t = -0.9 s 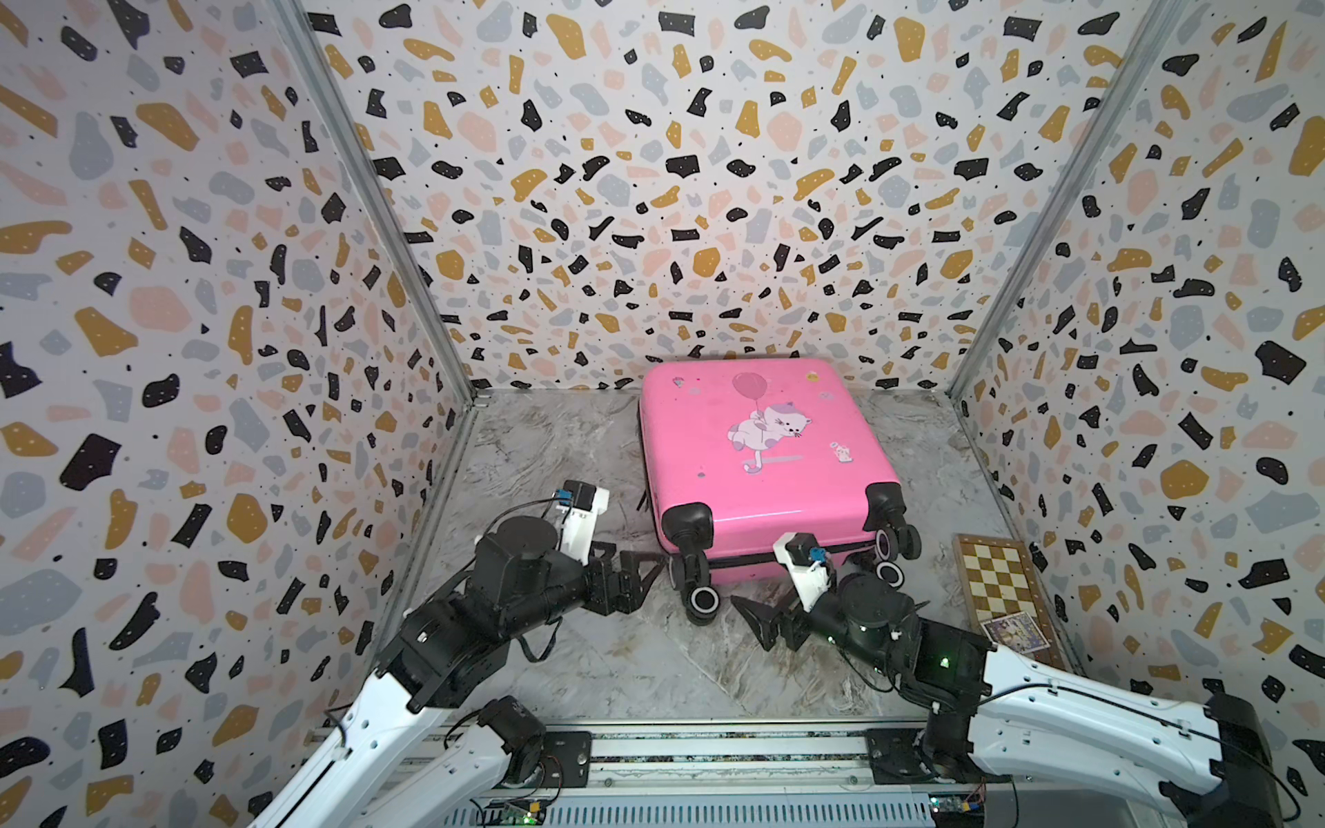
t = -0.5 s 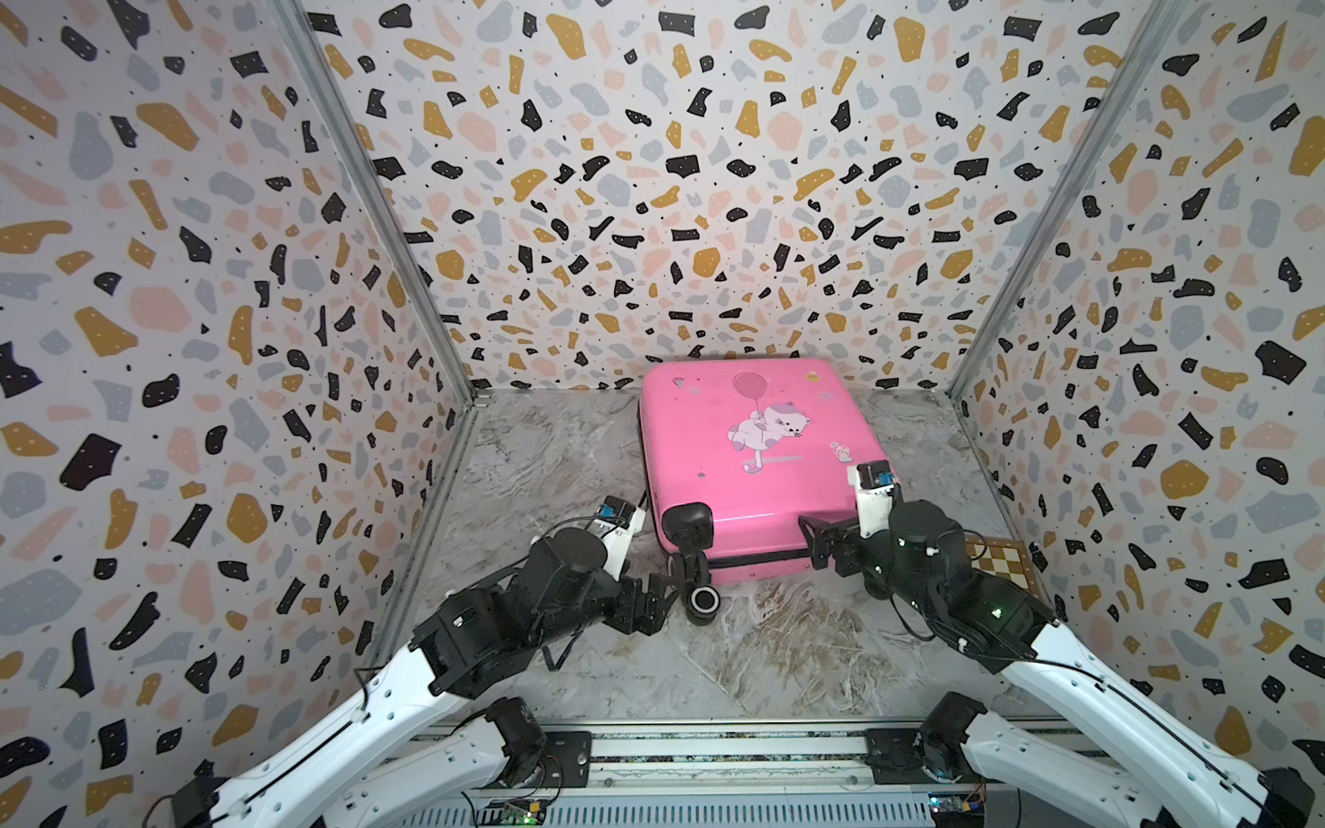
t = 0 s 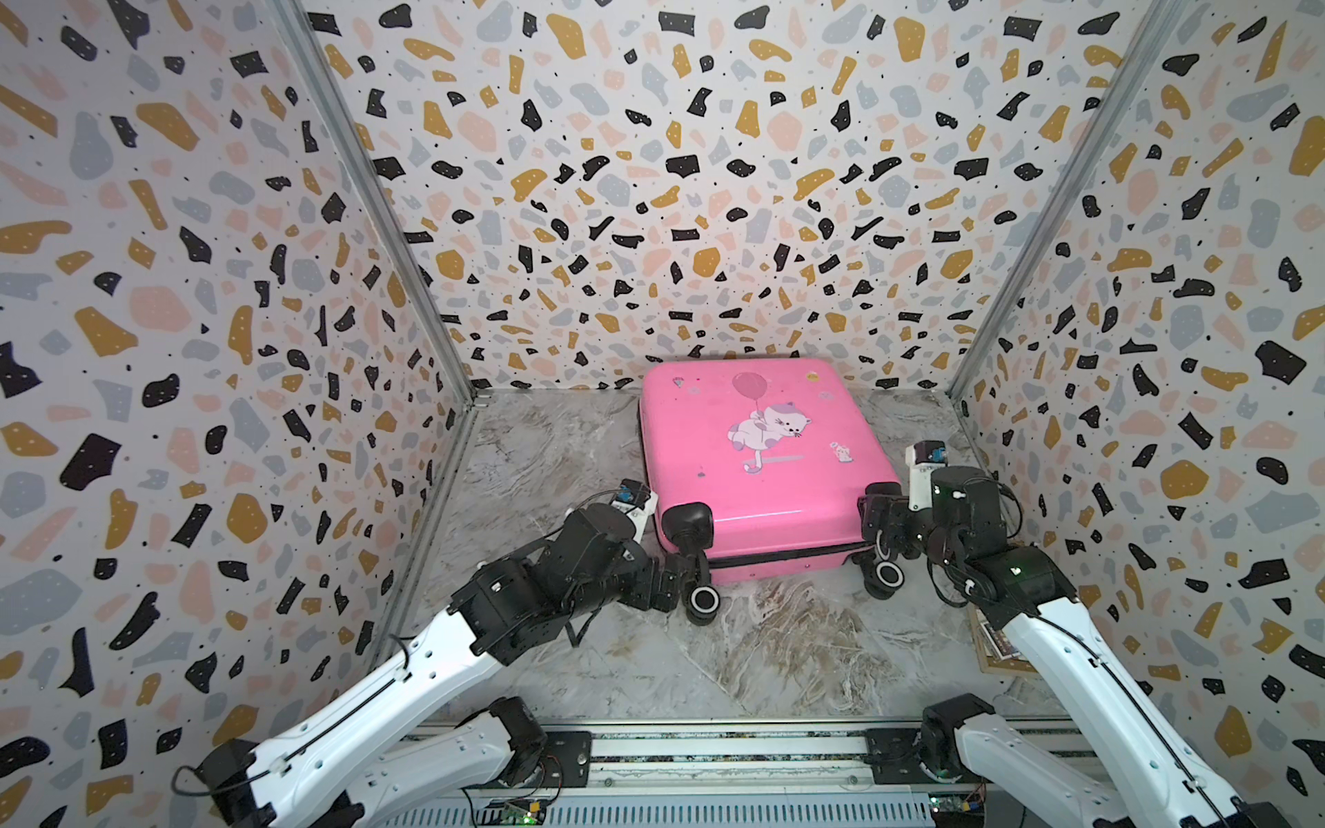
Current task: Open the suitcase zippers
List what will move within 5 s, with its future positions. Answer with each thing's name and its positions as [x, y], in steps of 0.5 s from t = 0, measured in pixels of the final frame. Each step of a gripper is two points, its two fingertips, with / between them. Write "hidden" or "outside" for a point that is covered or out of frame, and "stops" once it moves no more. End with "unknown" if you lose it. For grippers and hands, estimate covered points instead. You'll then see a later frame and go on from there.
pink suitcase: [768, 474] [768, 474] [768, 474] [770, 472] [783, 461] [796, 435] [777, 402] [742, 409] [683, 435] [664, 477] [654, 482]
robot's left gripper: [631, 549]/[688, 565] [627, 516]/[681, 527] [622, 488]/[668, 497] [648, 483]/[686, 489] [660, 469]/[697, 472] [677, 441]/[715, 442] [659, 396]/[699, 397] [609, 366]/[652, 359] [553, 360]/[608, 364] [485, 392]/[555, 415] [538, 437]/[596, 455]
robot's right gripper: [861, 501]/[917, 503] [856, 529]/[908, 534] [867, 531]/[892, 534] [870, 529]/[894, 530] [882, 515]/[905, 514] [894, 476]/[916, 473] [794, 473]/[819, 458] [725, 455]/[753, 440] [644, 454]/[666, 439] [490, 557]/[518, 529] [563, 575]/[599, 543]

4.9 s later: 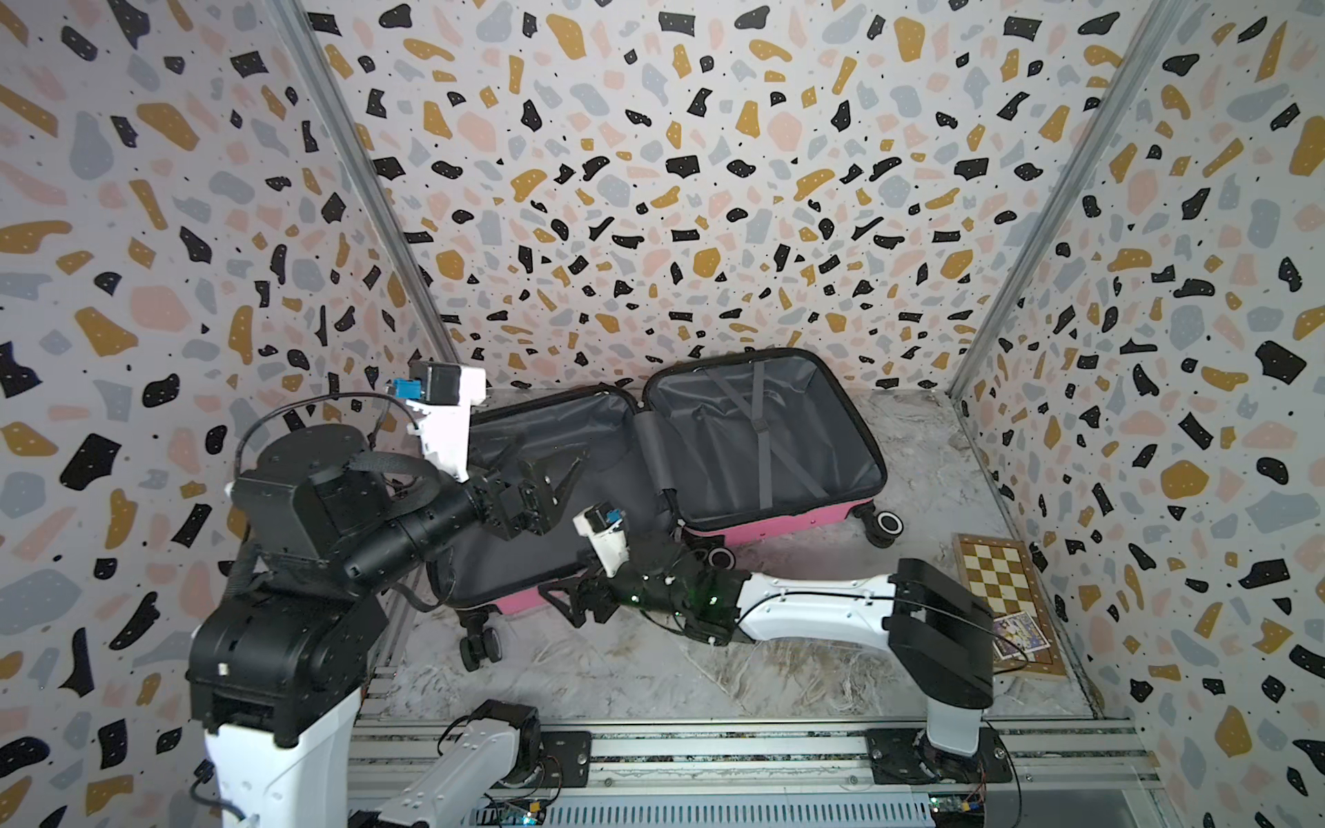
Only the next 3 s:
robot's left gripper: [528, 431]/[589, 447] [583, 452]/[625, 477] [598, 472]/[651, 492] [551, 500]/[610, 507] [542, 496]/[597, 501] [510, 480]/[565, 476] [520, 493]/[574, 489]
robot's right gripper: [538, 589]/[575, 556] [705, 541]/[741, 511] [804, 510]/[854, 488] [875, 509]/[930, 509] [879, 515]/[936, 514] [872, 519]/[927, 518] [859, 511]/[913, 506]

